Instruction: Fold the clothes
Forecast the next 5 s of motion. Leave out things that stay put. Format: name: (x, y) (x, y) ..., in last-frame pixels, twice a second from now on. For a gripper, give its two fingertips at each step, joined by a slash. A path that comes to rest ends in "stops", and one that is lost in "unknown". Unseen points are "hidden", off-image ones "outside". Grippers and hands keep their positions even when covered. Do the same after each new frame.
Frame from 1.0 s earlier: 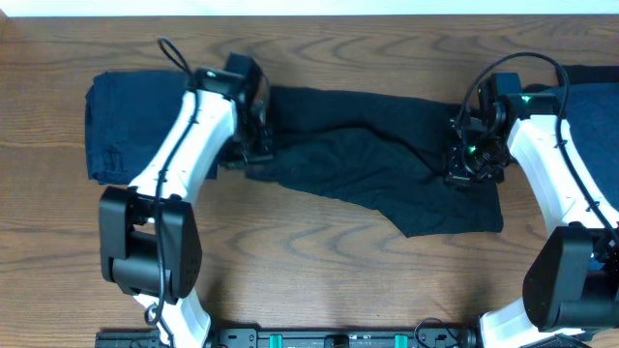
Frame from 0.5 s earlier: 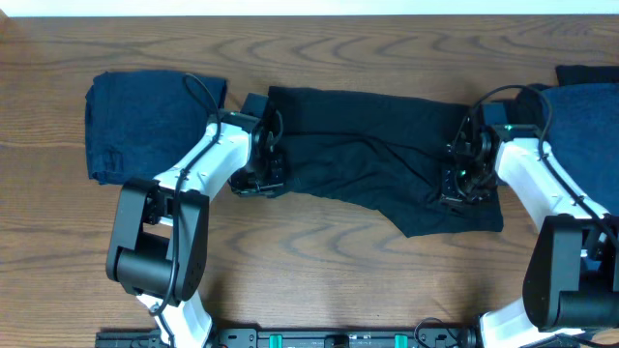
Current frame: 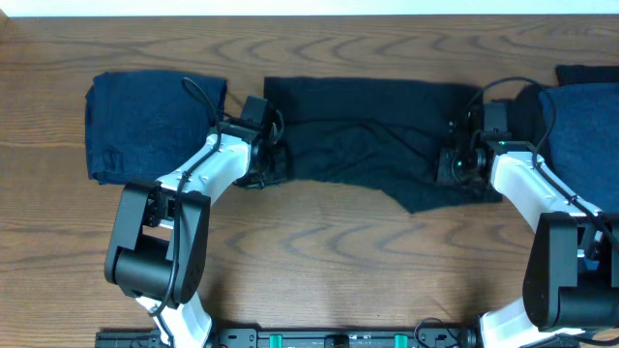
dark navy shorts: (383, 139) (377, 121) (376, 118) (366, 146) (368, 164) (368, 169) stops
robot's left gripper: (275, 177)/(276, 177) (273, 154)/(273, 154) (258, 149)/(259, 149) (235, 201)/(237, 201) (234, 230)/(235, 230) (243, 224)/(244, 224) (248, 220)/(249, 219) (261, 213)/(262, 213) (265, 214)/(265, 214) (267, 214)/(268, 213) (270, 181)/(271, 181)
robot's right gripper: (444, 168)/(444, 168) (442, 148)/(442, 148) (454, 146)/(454, 146) (456, 209)/(456, 209) (449, 254)/(449, 254) (441, 271)/(454, 279) (453, 245)/(463, 249) (465, 232)/(465, 232) (465, 210)/(465, 210) (469, 182)/(469, 182) (483, 148)/(483, 148)

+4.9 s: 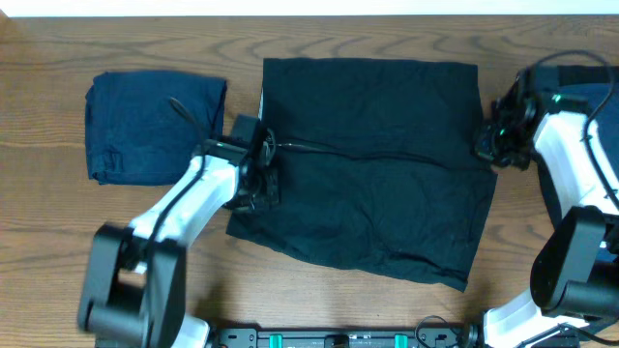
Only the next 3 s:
robot's left gripper: (268, 199)/(269, 199) (278, 148)/(279, 147) (278, 154)/(279, 154) (274, 151)/(275, 151) (276, 140)/(277, 140) (279, 147)/(280, 147) (273, 146)/(274, 146)
robot's right gripper: (481, 154)/(481, 154) (514, 150)/(515, 150) (514, 151)/(514, 151) (535, 151)/(536, 152) (529, 107)/(564, 133) stops

